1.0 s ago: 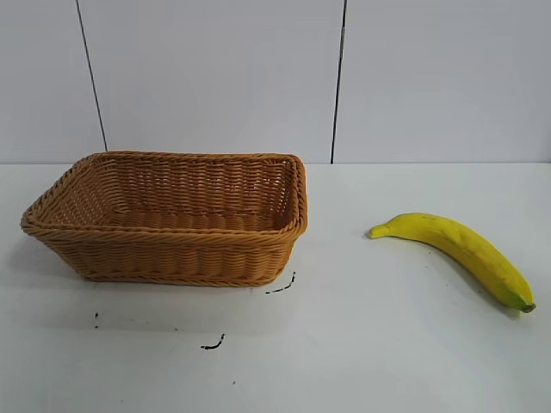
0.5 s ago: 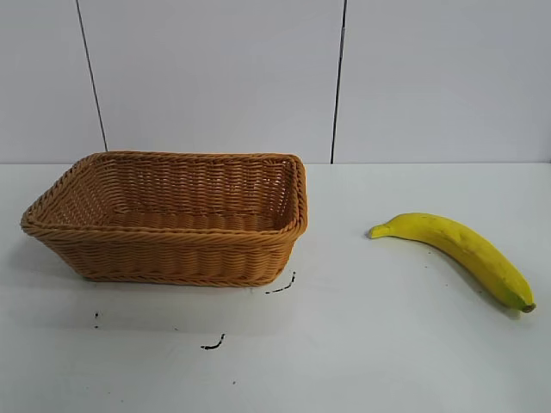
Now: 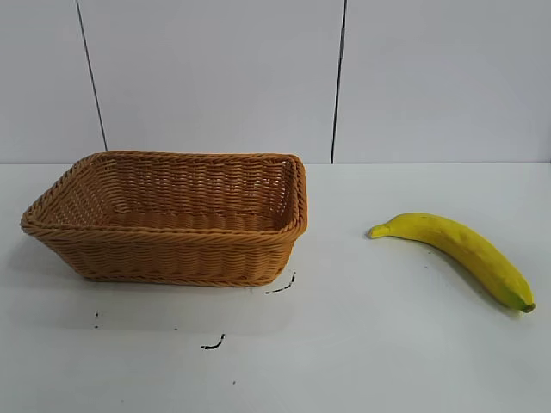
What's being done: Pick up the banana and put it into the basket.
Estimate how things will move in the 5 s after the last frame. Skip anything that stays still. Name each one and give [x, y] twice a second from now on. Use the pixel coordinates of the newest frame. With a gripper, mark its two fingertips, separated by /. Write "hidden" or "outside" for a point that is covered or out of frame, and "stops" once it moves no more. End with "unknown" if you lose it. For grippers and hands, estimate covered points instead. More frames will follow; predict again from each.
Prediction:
yellow banana: [463, 250] [463, 250] [463, 250] [463, 250] [463, 250] [463, 250] [469, 208] [463, 123] [385, 85] [218, 105] [173, 146]
robot's right gripper: outside outside [516, 112]/outside [463, 199]/[506, 184] [438, 247]/[478, 235] [437, 252]/[473, 241] [456, 243]/[476, 238] [457, 113]/[478, 109] [379, 80]/[397, 72] [208, 107]/[222, 94] [168, 167]/[180, 152]

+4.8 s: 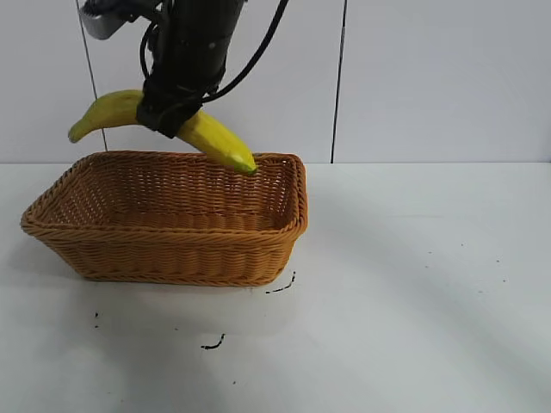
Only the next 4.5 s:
yellow banana: [168, 123] [178, 171] [188, 216] stops
robot's right gripper: [161, 129]/[174, 114] [174, 203]/[184, 187] [164, 203]/[190, 172] [202, 102]/[247, 93] [371, 92]/[413, 89] [427, 95]/[472, 93] [499, 106]/outside outside outside outside

